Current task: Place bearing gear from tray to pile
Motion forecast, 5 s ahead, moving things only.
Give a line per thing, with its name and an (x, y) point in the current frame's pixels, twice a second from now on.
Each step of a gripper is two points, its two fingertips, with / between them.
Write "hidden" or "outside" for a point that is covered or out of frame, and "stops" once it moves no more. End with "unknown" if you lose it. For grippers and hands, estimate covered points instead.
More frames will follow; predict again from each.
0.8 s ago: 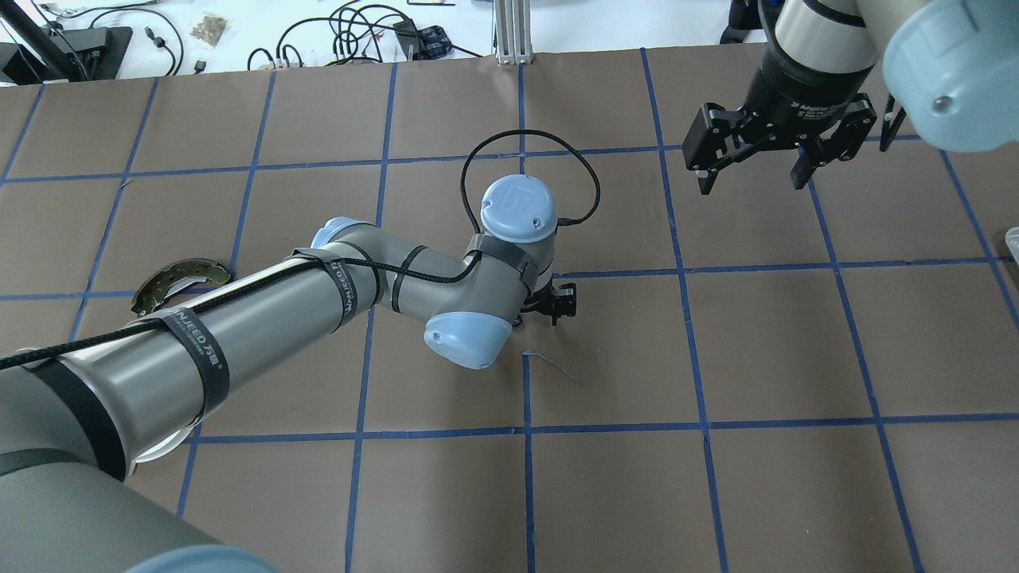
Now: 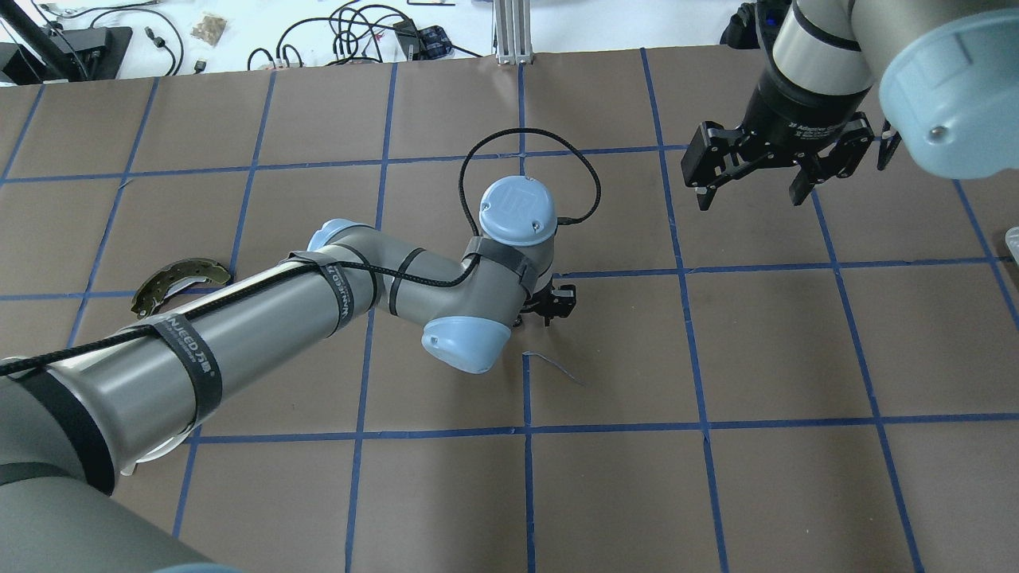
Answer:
robot's left gripper: (505, 319)/(544, 319) (504, 322)/(543, 322) (506, 323)/(540, 322) (514, 321)/(531, 321) (510, 316)/(524, 315) (442, 325)/(457, 326) (319, 340)/(332, 344) (246, 326)/(261, 328) (232, 316)/(245, 316) (225, 318)/(239, 318) (221, 323)/(236, 322)

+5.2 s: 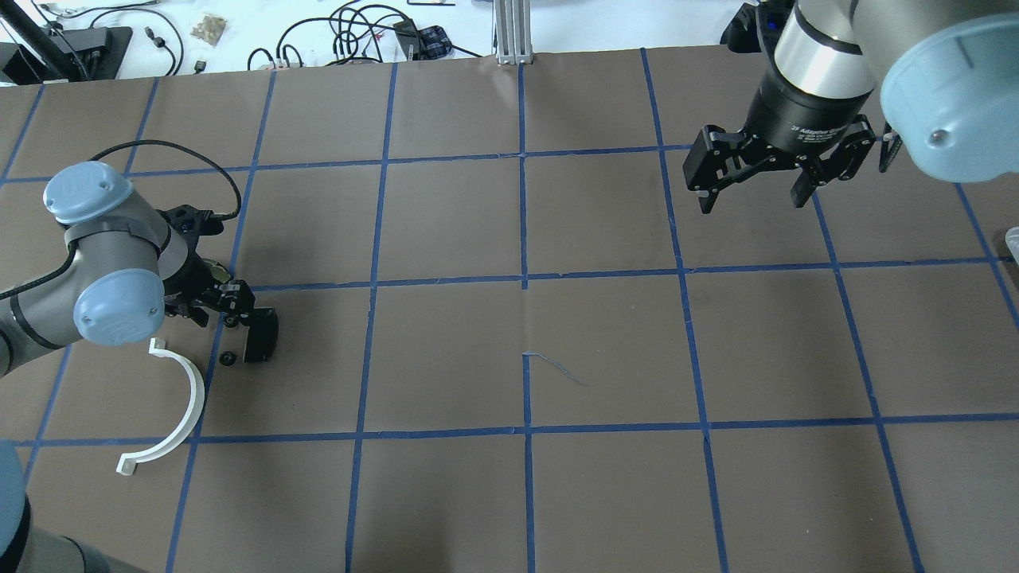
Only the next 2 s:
robot's left gripper: (209, 321)/(245, 320) (195, 302)/(253, 301) (201, 253)/(275, 246) (238, 232)/(322, 224) (250, 229)/(332, 221)

